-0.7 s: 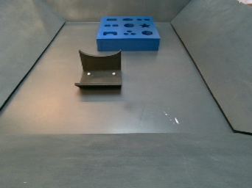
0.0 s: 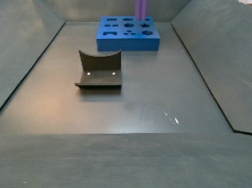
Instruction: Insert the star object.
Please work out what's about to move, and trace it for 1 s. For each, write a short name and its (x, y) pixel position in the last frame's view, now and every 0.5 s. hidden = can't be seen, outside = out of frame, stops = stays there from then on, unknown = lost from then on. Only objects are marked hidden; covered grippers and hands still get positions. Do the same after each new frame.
purple star peg: (141, 9) (143, 13) (146, 13)

